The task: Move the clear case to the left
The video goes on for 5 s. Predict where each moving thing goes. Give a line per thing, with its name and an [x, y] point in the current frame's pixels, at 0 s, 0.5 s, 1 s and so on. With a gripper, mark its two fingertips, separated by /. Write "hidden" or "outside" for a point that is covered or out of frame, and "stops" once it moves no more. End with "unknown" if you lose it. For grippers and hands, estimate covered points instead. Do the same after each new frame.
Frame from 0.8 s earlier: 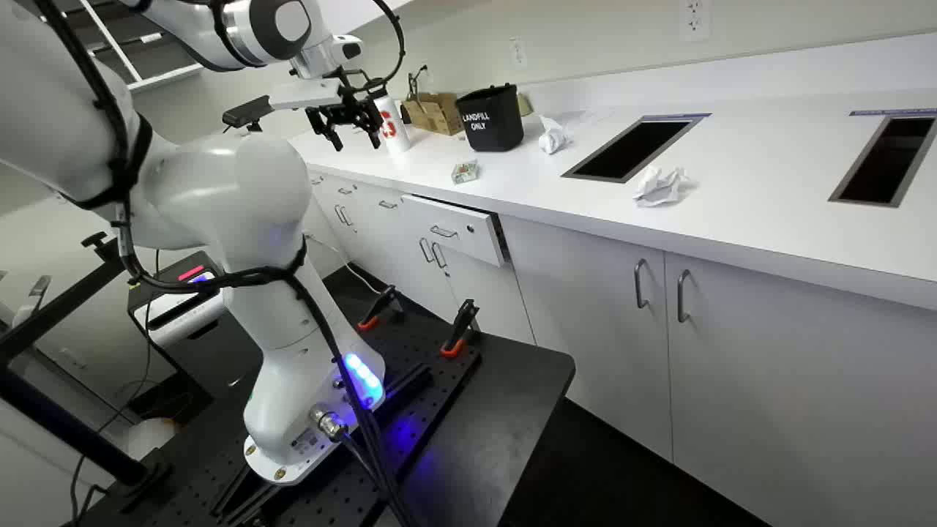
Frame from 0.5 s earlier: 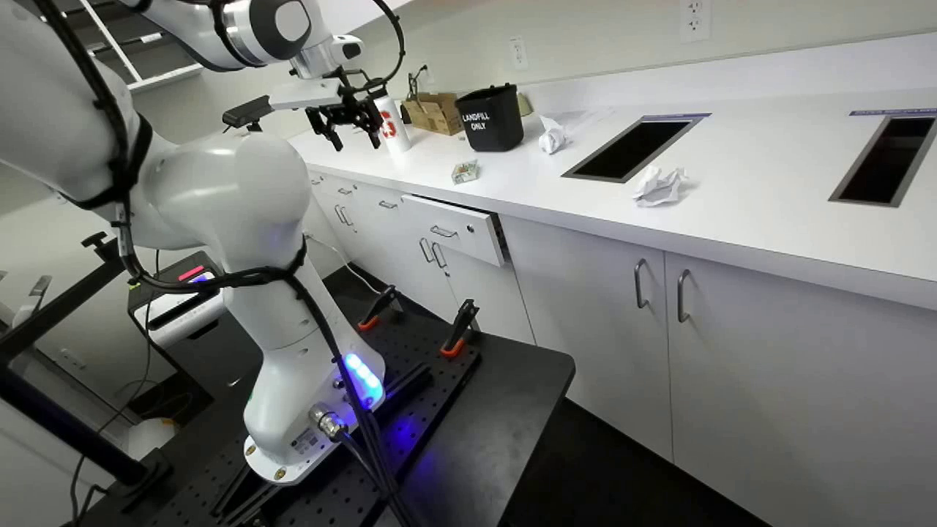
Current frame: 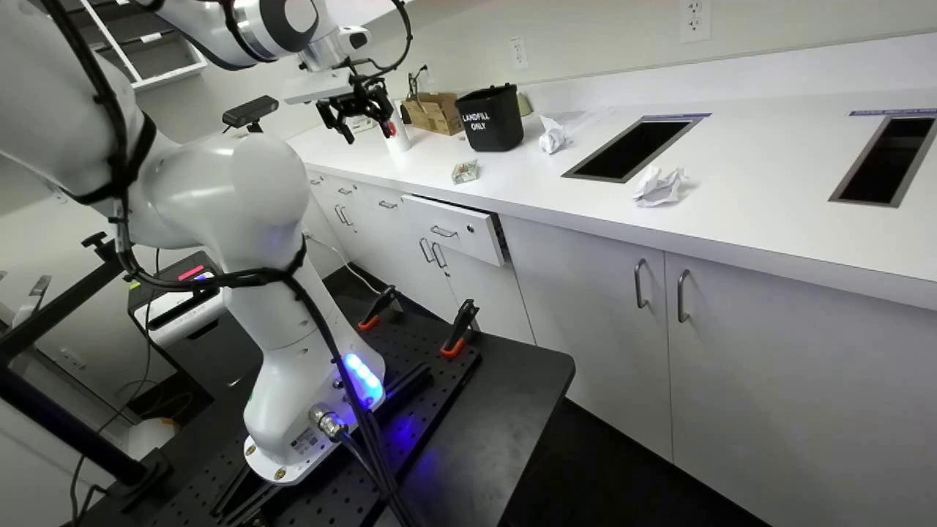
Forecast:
gripper: [388, 135]/[354, 141] [438, 131]/[405, 141] [461, 153]/[431, 163] [461, 153]/[431, 163] [468, 155]/[439, 165] [474, 162]/[446, 170] [479, 162]/[451, 172] [480, 166]/[458, 175] [478, 165]/[458, 173] [472, 161]/[452, 172] [466, 154]/[449, 166]

